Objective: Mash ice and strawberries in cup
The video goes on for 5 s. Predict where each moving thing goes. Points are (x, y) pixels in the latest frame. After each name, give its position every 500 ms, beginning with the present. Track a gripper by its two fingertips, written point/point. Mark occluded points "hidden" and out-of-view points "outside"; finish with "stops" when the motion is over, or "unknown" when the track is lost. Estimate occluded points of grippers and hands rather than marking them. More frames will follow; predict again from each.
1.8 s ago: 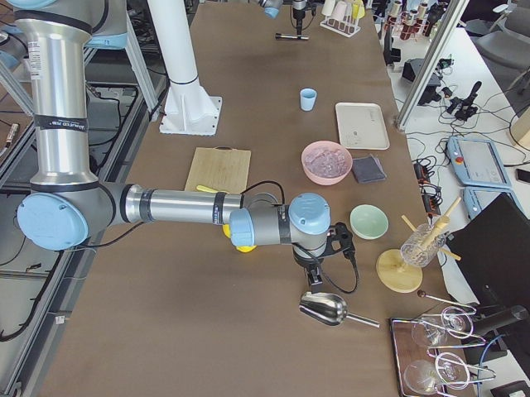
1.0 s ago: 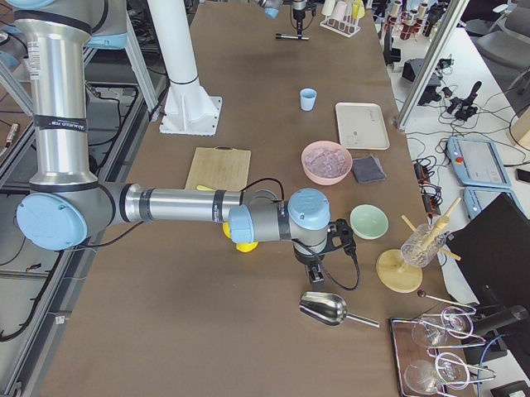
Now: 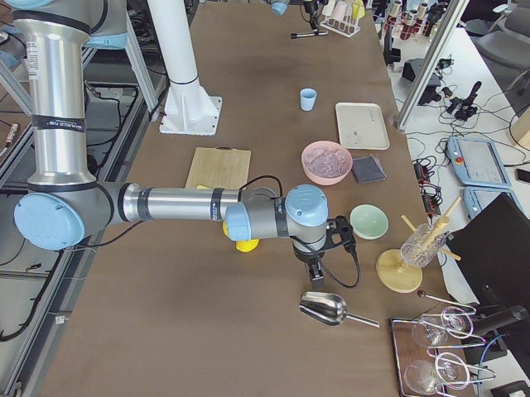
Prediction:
steel muddler with black tip: (309, 35) (316, 44) (323, 54) (326, 62) (324, 68) (322, 75) (321, 78) (322, 75) (323, 73) (324, 70) (326, 67)
robot's left gripper: (323, 29)/(322, 31) (346, 24)/(345, 25) (340, 44)/(339, 46) (331, 53)/(330, 56) (333, 61)/(332, 64) (331, 65)/(330, 68) (324, 71)/(323, 74) (323, 73)/(322, 76) (328, 63)/(327, 66) (328, 65)/(327, 68) (323, 74)/(322, 77)
robot's right gripper: (306, 253)/(314, 282) (306, 251)/(313, 281) (312, 249)/(318, 279) (300, 261)/(303, 292) (292, 260)/(294, 292) (292, 262)/(293, 294) (289, 265)/(290, 296) (286, 268)/(286, 300) stops

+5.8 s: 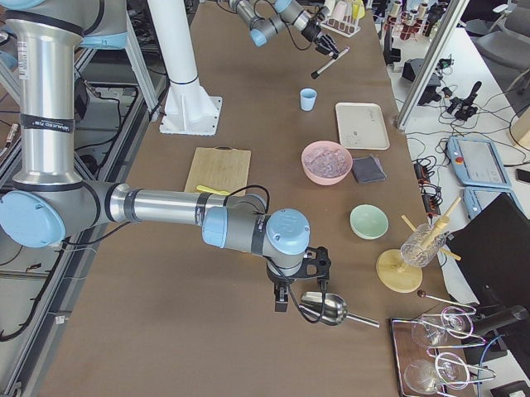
steel muddler with black tip: (330, 63) (321, 52) (307, 45) (302, 37) (299, 33) (297, 35) stops
robot's left gripper: (338, 55)/(337, 58) (331, 47)/(330, 49) (313, 43)/(312, 45) (310, 33)/(309, 35) (303, 31)/(303, 34) (301, 33)/(300, 35) (301, 32)/(300, 36) (302, 31)/(301, 38) (313, 22)/(313, 28) (314, 3)/(315, 8) outside
robot's right gripper: (281, 271)/(280, 303) (279, 272)/(278, 304) (280, 273)/(278, 305) (280, 274)/(279, 306) (282, 273)/(281, 306) (283, 273)/(282, 305) (283, 273)/(281, 306) (286, 271)/(285, 304) (288, 270)/(287, 303) (289, 272)/(288, 305) (288, 279)/(286, 313)

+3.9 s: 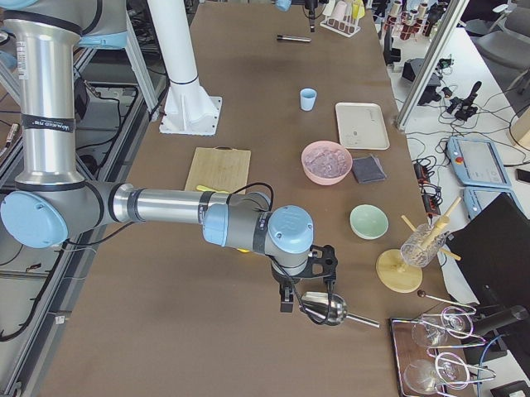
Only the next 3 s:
robot's left gripper: (311, 25)/(311, 31) (315, 5)/(316, 10) outside outside outside outside outside
robot's right gripper: (288, 270)/(287, 303) (290, 271)/(288, 304) (287, 279)/(285, 312) (291, 281)/(288, 314) (296, 281)/(293, 315) (297, 284)/(294, 317) (292, 281)/(290, 314)

